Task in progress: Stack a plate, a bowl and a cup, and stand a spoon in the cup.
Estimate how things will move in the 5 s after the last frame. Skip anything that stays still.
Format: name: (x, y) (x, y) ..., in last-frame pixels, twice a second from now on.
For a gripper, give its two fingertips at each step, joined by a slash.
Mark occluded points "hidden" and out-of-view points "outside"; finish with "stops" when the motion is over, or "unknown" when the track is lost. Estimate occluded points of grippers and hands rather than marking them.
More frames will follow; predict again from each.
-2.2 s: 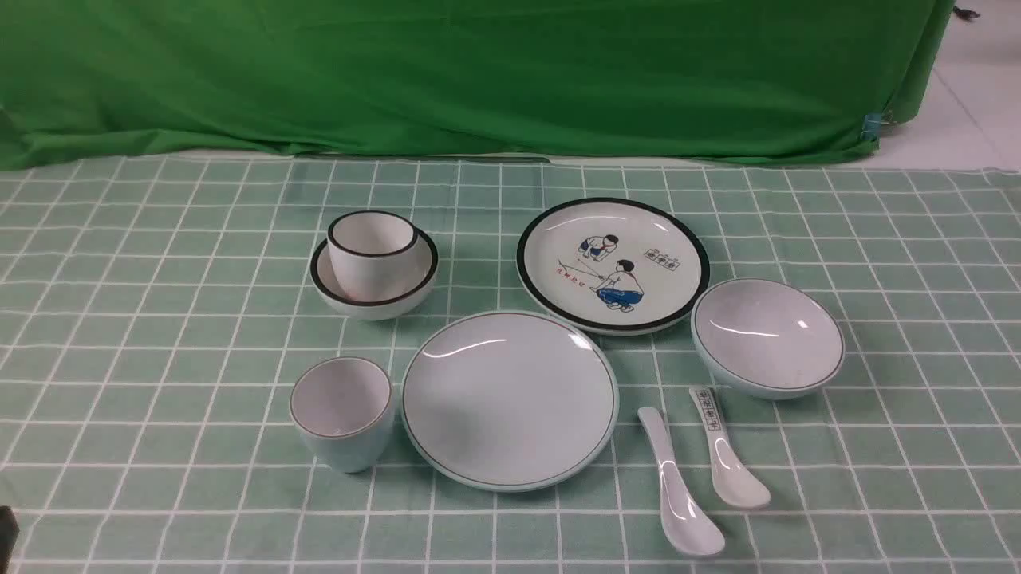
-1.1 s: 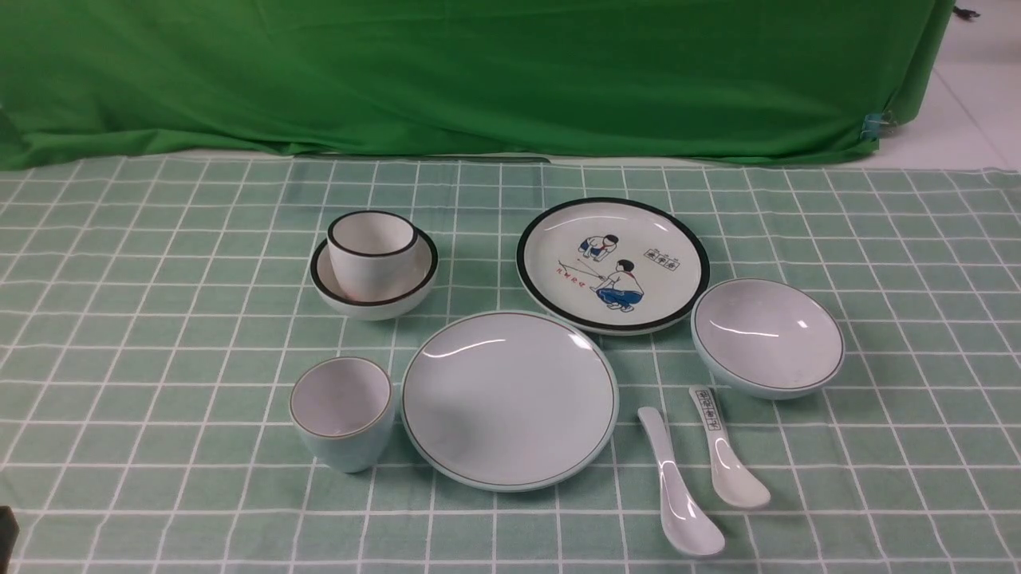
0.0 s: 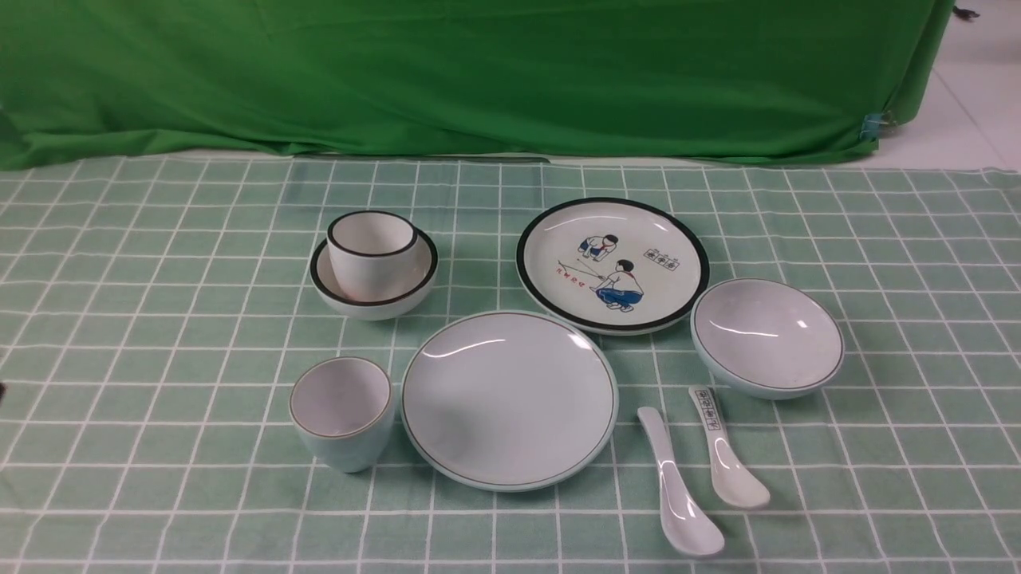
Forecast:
pale blue bowl: (767, 338) (767, 338) (767, 338) (767, 338) (767, 338) (769, 339) (770, 337) (669, 343) (548, 360) (527, 363) (511, 364)
robot's left gripper: outside (289, 395)/(291, 396) (386, 494)/(387, 495) (386, 456)/(388, 458) (195, 408)/(197, 411) (175, 451)/(176, 454) (177, 466)/(178, 469) (179, 491)/(181, 495) (174, 489)/(176, 492) (173, 488)/(175, 491) (174, 498)/(175, 501)
robot's right gripper: outside outside outside (939, 385)/(967, 372) (719, 359)/(757, 337) (687, 366)/(723, 349) (706, 372)/(720, 363) (575, 365)/(581, 358) (499, 401)/(505, 393) (472, 398)/(480, 389) (473, 417)/(495, 391)

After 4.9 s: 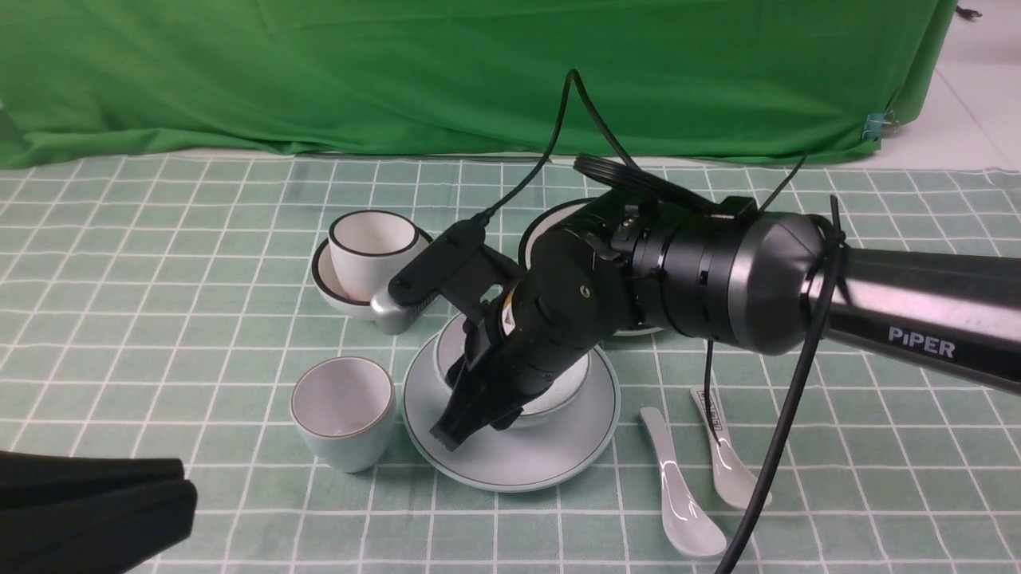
pale blue cup: (343, 413) (343, 413) (343, 413) (341, 413) (369, 342) (459, 319) (509, 337) (512, 340) stops
robot's left gripper: (174, 495)/(175, 499) (261, 505)/(263, 507) (358, 417)/(362, 422) (352, 405)/(377, 439) (368, 399)/(371, 403) (525, 348)/(528, 352) (534, 352)/(537, 356) (532, 359)/(539, 371) (545, 299)/(573, 336) (437, 145)/(438, 146) (296, 363)/(298, 365)
robot's right gripper: (466, 409)/(489, 383) (533, 384)/(553, 359) (776, 465)/(780, 460) (853, 549)/(857, 543) (855, 552)/(859, 545) (917, 496)/(924, 487) (924, 501)/(933, 492) (926, 523)/(934, 514) (896, 492)/(920, 472) (770, 427)/(800, 414) (666, 457)/(703, 445)

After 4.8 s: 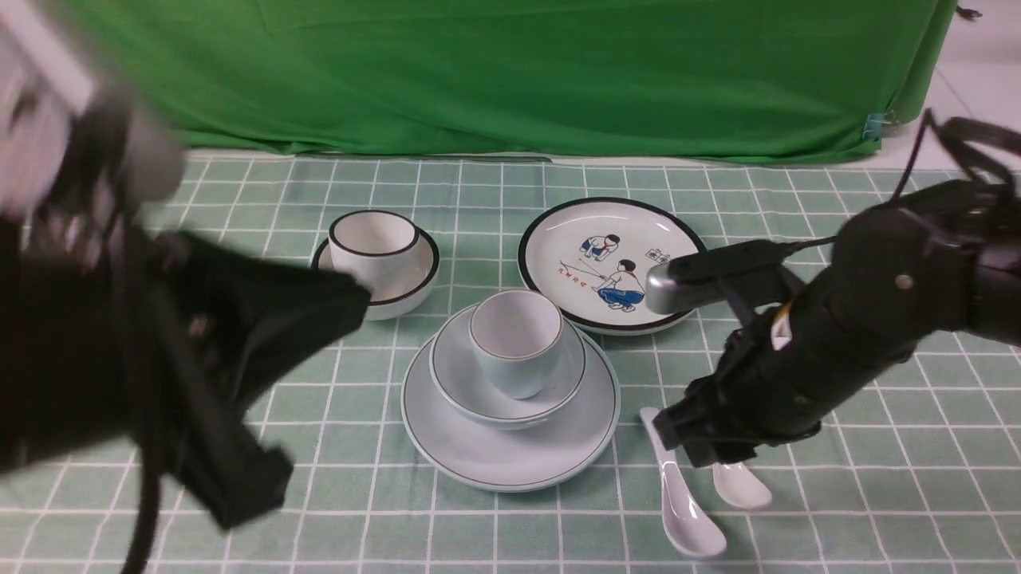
plain white spoon: (680, 488) (680, 488) (681, 486) (715, 442) (592, 268) (552, 277) (512, 286) (494, 301) (492, 309) stops
robot's left gripper: (346, 309)/(347, 310) (271, 357)/(273, 359) (271, 357)/(273, 358) (276, 375)/(277, 377) (274, 374)/(275, 376) (274, 377)/(275, 379) (275, 387)/(276, 388) (275, 390)/(277, 392) (276, 396)/(278, 398) (242, 456)/(244, 458) (213, 482)/(214, 484)
robot's right gripper: (693, 450)/(728, 437) (647, 457)/(683, 446) (643, 459)/(672, 449) (664, 403)/(683, 396) (579, 229)/(600, 220) (483, 226)/(502, 216) (478, 242)/(495, 233) (474, 253)/(499, 238) (488, 222)/(518, 206) (747, 290)/(750, 288) (865, 398)/(878, 389)

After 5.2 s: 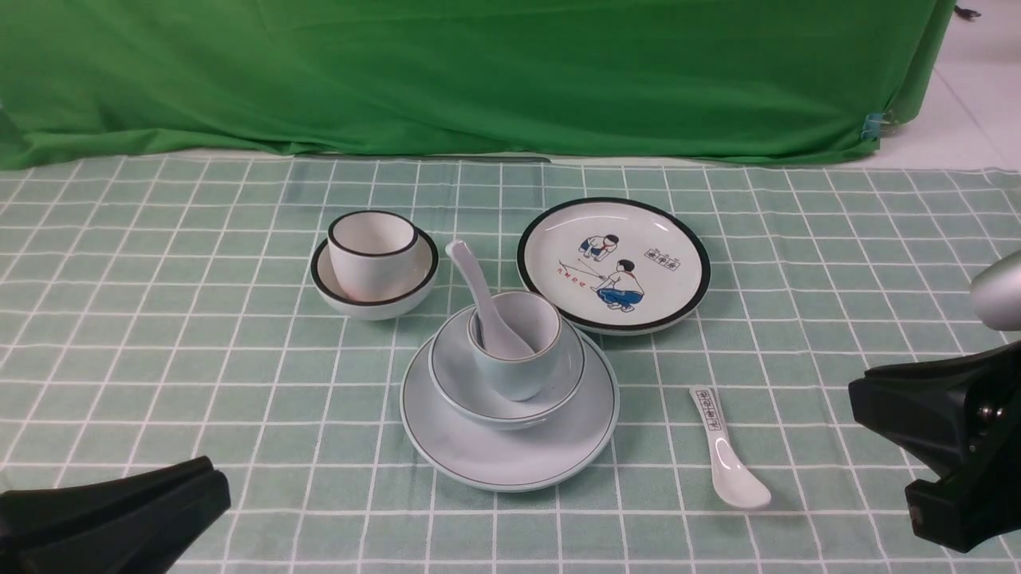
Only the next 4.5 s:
robot's left gripper: (213, 482)/(214, 484) (213, 483)/(215, 485) (213, 483)/(215, 485) (213, 485)/(215, 487) (213, 486)/(215, 488) (205, 483)/(207, 485) (107, 424)/(109, 425) (55, 522)/(57, 522) stops
robot's right gripper: (864, 396)/(879, 386) (931, 373)/(952, 361) outside outside outside outside outside stops

